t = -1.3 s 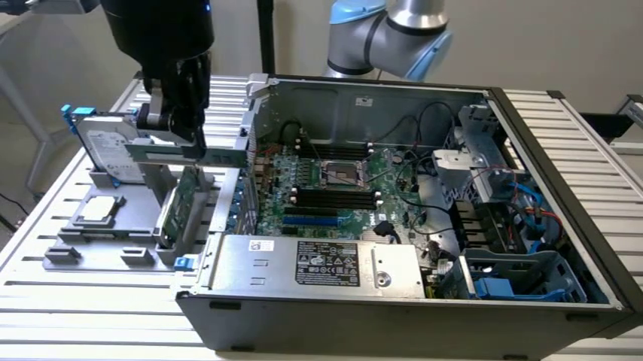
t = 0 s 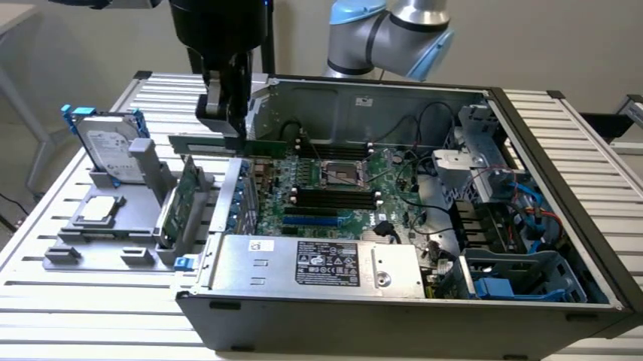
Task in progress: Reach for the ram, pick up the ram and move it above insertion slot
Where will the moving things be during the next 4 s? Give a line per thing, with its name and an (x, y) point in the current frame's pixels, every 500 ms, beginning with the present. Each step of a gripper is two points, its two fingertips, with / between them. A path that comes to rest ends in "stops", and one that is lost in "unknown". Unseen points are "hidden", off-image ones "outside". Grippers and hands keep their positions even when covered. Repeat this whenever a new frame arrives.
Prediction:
green RAM module: (228, 147) (242, 142) (254, 136) (265, 130) (283, 128) (301, 128) (315, 127) (326, 128) (333, 128)
gripper: (244, 147)/(244, 148) (256, 141)/(255, 143) (267, 135)/(267, 137) (279, 130)/(278, 131) (295, 127)/(295, 129) (313, 127)/(313, 128) (327, 126)/(327, 128) (343, 127)/(343, 128) (347, 127)/(347, 129)

